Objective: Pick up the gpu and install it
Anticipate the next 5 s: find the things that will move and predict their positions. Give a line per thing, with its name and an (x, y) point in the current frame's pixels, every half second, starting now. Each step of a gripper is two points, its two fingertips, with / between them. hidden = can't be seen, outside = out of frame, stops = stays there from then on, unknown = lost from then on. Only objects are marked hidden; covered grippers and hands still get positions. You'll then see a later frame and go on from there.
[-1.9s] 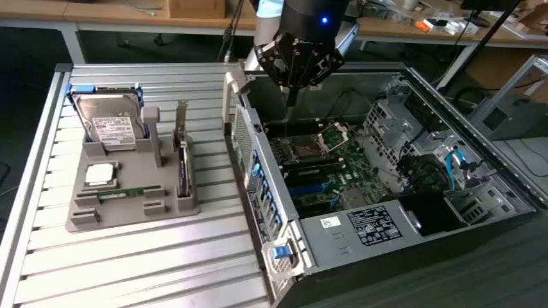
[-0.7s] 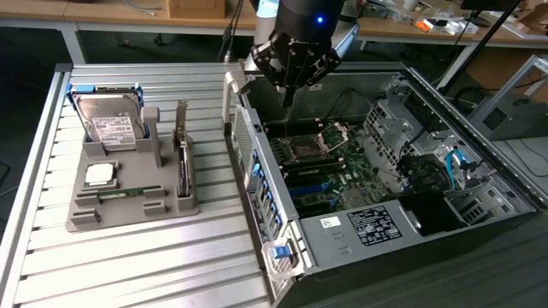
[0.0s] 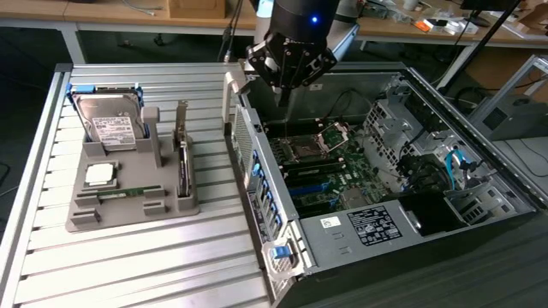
gripper: (281, 102)/(281, 102) (279, 102)/(279, 102) (277, 102)/(277, 102) (276, 102)/(275, 102) (274, 102)/(274, 102) (272, 102)/(272, 102) (271, 102)/(270, 102) (269, 102)/(269, 102) (267, 102)/(267, 102) stops

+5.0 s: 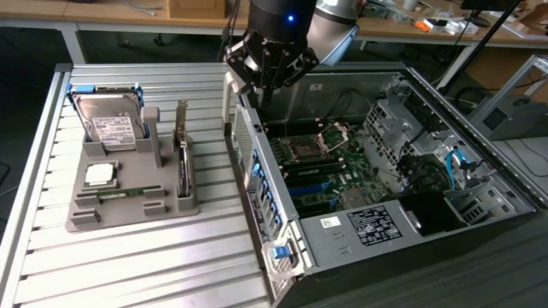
gripper: (264, 103)/(263, 103) (262, 103)/(261, 103) (260, 103)/(259, 103) (258, 103)/(257, 103) (256, 103)/(256, 103) (254, 103)/(254, 103) (252, 103)/(252, 103) (250, 103)/(250, 103) (248, 103)/(248, 103) stops

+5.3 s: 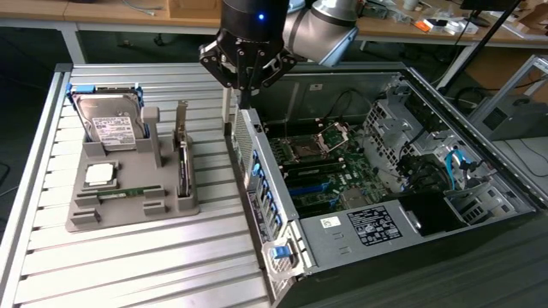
gripper: (243, 104)/(243, 104) (241, 104)/(241, 104) (240, 104)/(240, 104) (239, 104)/(238, 104) (237, 104)/(237, 104) (236, 104)/(235, 104) (233, 104)/(233, 104) (231, 104)/(230, 104) (228, 104)/(228, 104) (225, 105)/(225, 105) (223, 105)/(223, 105)

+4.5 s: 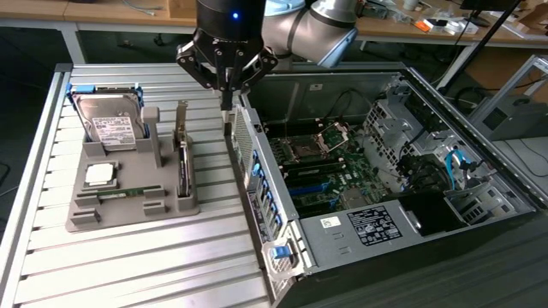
gripper: (225, 105)/(225, 105) (223, 105)/(223, 105) (220, 105)/(220, 105) (218, 105)/(217, 105) (217, 105)/(216, 105) (214, 105)/(214, 105) (212, 105)/(212, 105) (210, 105)/(210, 105) (208, 106)/(208, 106) (206, 106)/(205, 106) (203, 106)/(202, 106)

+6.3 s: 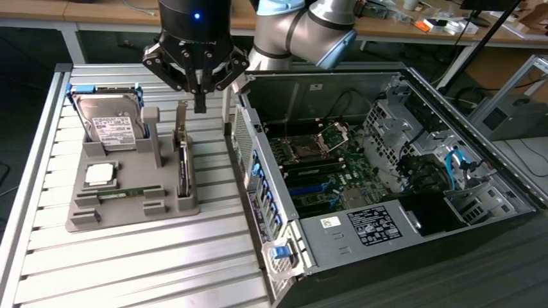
gripper: (200, 107)/(200, 107) (199, 108)/(198, 108) (195, 108)/(195, 108) (194, 108)/(193, 108) (194, 108)/(193, 108) (194, 108)/(193, 108) (198, 108)/(189, 109) (207, 107)/(180, 108) stops

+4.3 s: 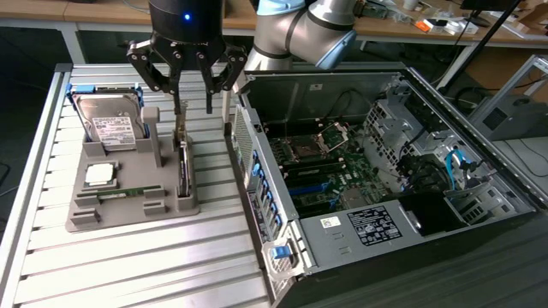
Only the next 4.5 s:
gripper: (207, 107)/(179, 108) (205, 108)/(177, 109) (204, 109)/(176, 109) (203, 109)/(175, 110) (202, 110)/(174, 111) (201, 111)/(173, 112) (200, 111)/(172, 112) stops

